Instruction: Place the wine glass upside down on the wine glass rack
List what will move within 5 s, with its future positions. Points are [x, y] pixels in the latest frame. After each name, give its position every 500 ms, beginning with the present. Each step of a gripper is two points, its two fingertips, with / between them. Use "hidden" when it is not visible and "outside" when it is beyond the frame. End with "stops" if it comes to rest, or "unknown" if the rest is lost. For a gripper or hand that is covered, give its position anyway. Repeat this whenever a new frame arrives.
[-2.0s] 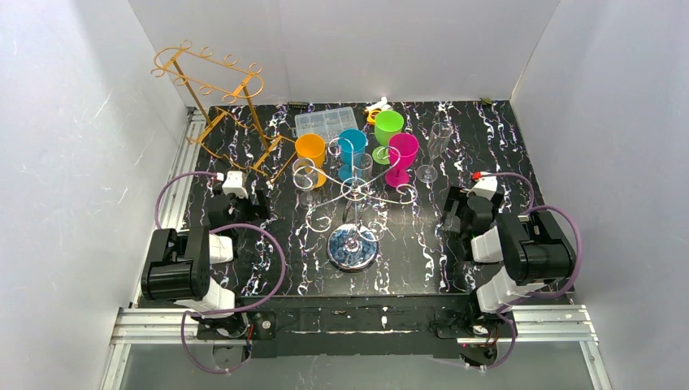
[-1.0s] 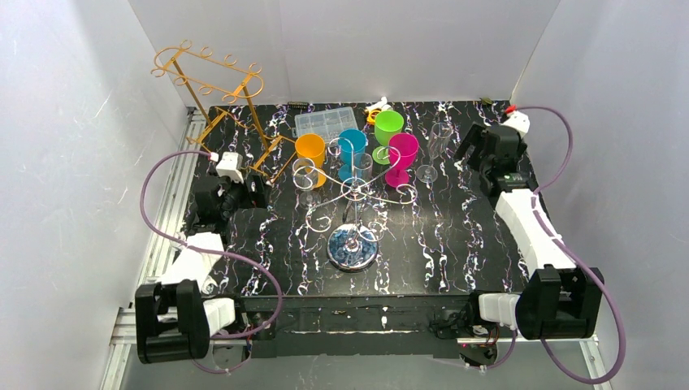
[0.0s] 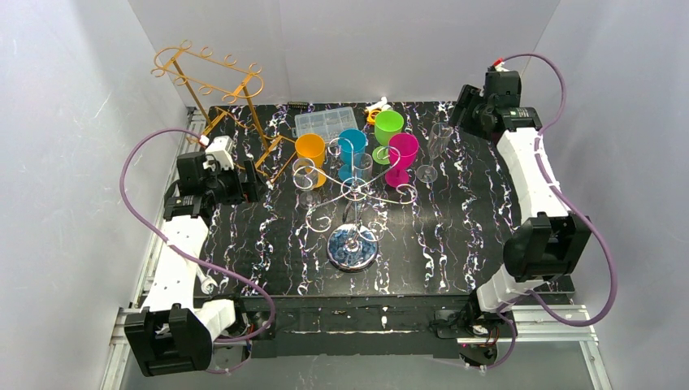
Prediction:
clear wine glass: [435, 150] [435, 150] [438, 138] [461, 99] [421, 62] [341, 81] [302, 113] [297, 133] [295, 141] [290, 140] [296, 145]
robot's left gripper: [239, 187]/[267, 189] [238, 188]/[266, 190] [232, 172]/[262, 176] [228, 151]/[260, 162] [239, 129]/[266, 143] [248, 118]/[274, 133] [247, 123]/[274, 138] [258, 132]/[266, 138] [261, 143]/[272, 151] [261, 149]/[262, 150] [257, 140]/[258, 140]
robot's right gripper: [450, 121]/[474, 131] [444, 132]/[460, 139] [457, 138]/[458, 139] [496, 103]/[497, 104] [462, 55]/[463, 55] [362, 78]/[363, 78] [325, 107]/[327, 106] [330, 122]/[331, 121] [321, 131]/[322, 130] [320, 132]/[321, 131] [328, 139]/[329, 138]

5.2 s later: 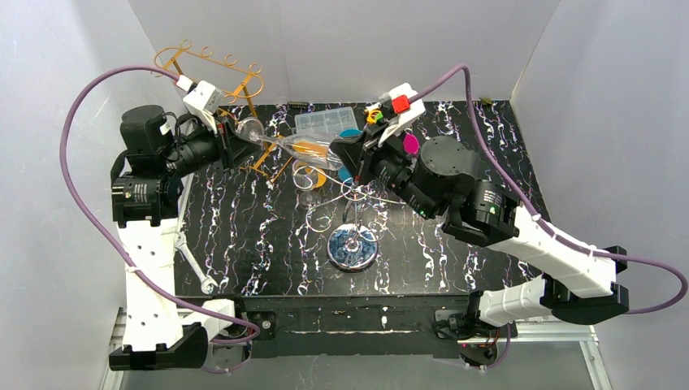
clear wine glass: [299, 147] [295, 140] [294, 149] [295, 165] [289, 165] [319, 159] [401, 150] [439, 176] [419, 197] [407, 199] [400, 201]
robot's left gripper: [259, 142]/[259, 143] [248, 122]/[248, 123] [240, 91]/[241, 92] [256, 104]/[257, 105] [257, 109]/[258, 110] [241, 74]/[268, 125] [257, 121]/[280, 159] [269, 140]/[287, 172] [272, 149]/[289, 178] [276, 159]/[291, 186] [286, 165]/[299, 191]
robot's right gripper: [333, 141]/[334, 140] [322, 167]/[358, 147] [359, 146]/[392, 119] [289, 176]/[319, 143] [283, 199]/[306, 172] [303, 185]/[321, 167] [412, 163]/[437, 153] [425, 203]/[449, 196] [411, 212]/[433, 205] [394, 214]/[415, 207] [386, 218]/[406, 207]

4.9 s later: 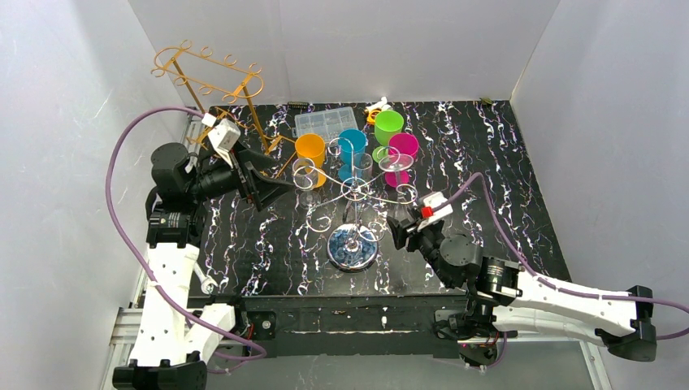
clear wine glass: [401, 200] [400, 202] [400, 205] [405, 208] [407, 211] [415, 209] [413, 207] [404, 206] stops
robot's left gripper: [279, 161]/[294, 187] [292, 166]/[305, 191] [292, 164]/[307, 185] [291, 159]/[307, 181] [290, 157]/[307, 179] [292, 158]/[308, 180] [294, 160]/[308, 182] [294, 160]/[308, 183] [294, 162]/[309, 185] [293, 163]/[308, 187] [293, 164]/[305, 192]
robot's right gripper: [389, 216]/[409, 207] [385, 221]/[405, 209] [385, 224]/[403, 211] [392, 226]/[410, 213] [395, 227]/[413, 215] [395, 225]/[414, 215] [396, 224]/[414, 215] [389, 227]/[418, 214] [399, 222]/[429, 208] [401, 216]/[426, 200] [389, 210]/[406, 202]

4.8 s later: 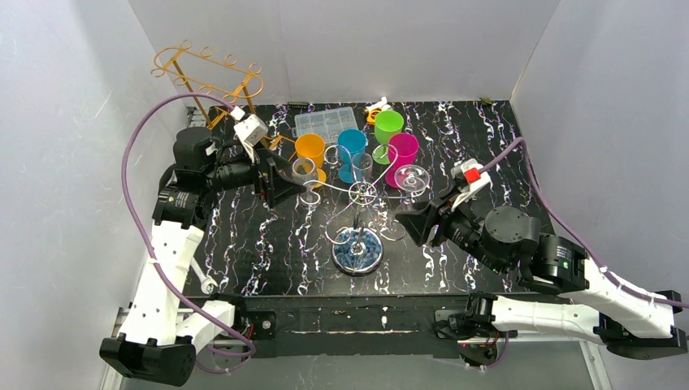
clear wine glass: [399, 205] [399, 205] [399, 205] [399, 205] [399, 205] [399, 205] hidden [399, 189] [405, 181] [412, 177] hidden
silver wire glass rack: [360, 211] [360, 211] [360, 211] [360, 211] [360, 211] [360, 211] [360, 210] [362, 207] [369, 200] [387, 189] [410, 177]
robot's left gripper: [293, 163]/[306, 188] [293, 165]/[305, 196] [300, 164]/[309, 196] [305, 165]/[312, 197] [306, 165]/[313, 196] [305, 162]/[314, 192] [306, 162]/[314, 192] [309, 159]/[317, 190] [308, 153]/[317, 183] stops
robot's right gripper: [395, 214]/[412, 204] [374, 207]/[392, 201] [379, 198]/[397, 195] [379, 191]/[387, 191] [369, 195]/[382, 193] [355, 190]/[372, 183] [357, 181]/[361, 179] [363, 173]/[364, 173] [368, 168]/[368, 168] [398, 153]/[398, 152] [428, 139]/[428, 139]

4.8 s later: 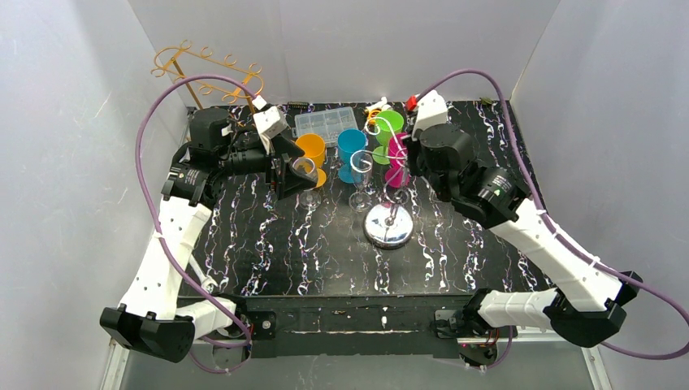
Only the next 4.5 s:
clear wine glass: hidden hidden [491, 167] [494, 169] [493, 171] [493, 172] [493, 170] [495, 172] [498, 172] [505, 173]
silver wire glass rack: [403, 180] [426, 171] [449, 162] stops
robot's left gripper: [307, 152]/[317, 183] [306, 153]/[316, 185] [305, 155]/[315, 187] [305, 155]/[315, 187] [304, 151]/[317, 177] [332, 114]/[347, 133] [338, 124]/[351, 137] [339, 130]/[348, 140] [345, 139]/[345, 140] [341, 115]/[341, 115]
robot's right gripper: [414, 144]/[414, 144] [443, 134]/[443, 134] [467, 124]/[467, 124] [468, 121]/[483, 123] [470, 102]/[503, 108] [447, 92]/[475, 94] [450, 93]/[472, 95] [451, 94]/[470, 96] [458, 94]/[474, 96] [455, 91]/[469, 92]

